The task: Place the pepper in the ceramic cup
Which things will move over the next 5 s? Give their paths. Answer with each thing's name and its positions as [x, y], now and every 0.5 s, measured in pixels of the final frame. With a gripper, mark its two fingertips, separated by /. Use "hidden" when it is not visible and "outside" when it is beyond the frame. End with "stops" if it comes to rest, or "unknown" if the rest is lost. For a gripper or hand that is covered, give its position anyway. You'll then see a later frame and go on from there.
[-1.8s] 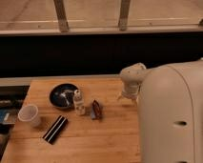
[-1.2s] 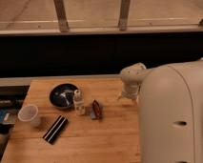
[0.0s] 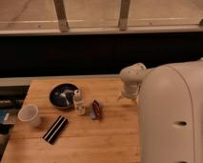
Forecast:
dark red pepper: [97, 110] [97, 110] [97, 110] [97, 110] [97, 110] [97, 110] [98, 109] [100, 105] [102, 96] [103, 87] [89, 86]
robot's right gripper: [119, 101]/[136, 106] [118, 101]/[136, 106] [105, 102]/[123, 104] [99, 104]/[117, 105] [95, 109]/[113, 108] [93, 111]/[110, 110] [94, 112]/[106, 112] [100, 112]/[101, 112] [105, 104]/[106, 104] [107, 89]/[108, 90] [90, 84]/[92, 84]

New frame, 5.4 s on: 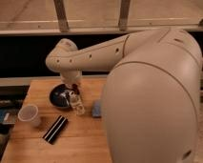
dark red pepper: [75, 87] [67, 86] [67, 86] [61, 84] [51, 86] [41, 93] [32, 99] [30, 103] [29, 107] [29, 109] [29, 109]
small clear bottle: [77, 103] [68, 114] [59, 112] [58, 113] stops
robot's right gripper: [77, 86]/[78, 86] [68, 86]/[70, 85] [68, 86]/[70, 85] [64, 85]/[65, 84] [52, 84]/[53, 84] [42, 94]/[44, 94] [32, 99]/[33, 98] [26, 103]/[28, 103] [28, 107]/[29, 107] [23, 111]/[34, 106] [16, 114]/[40, 103]

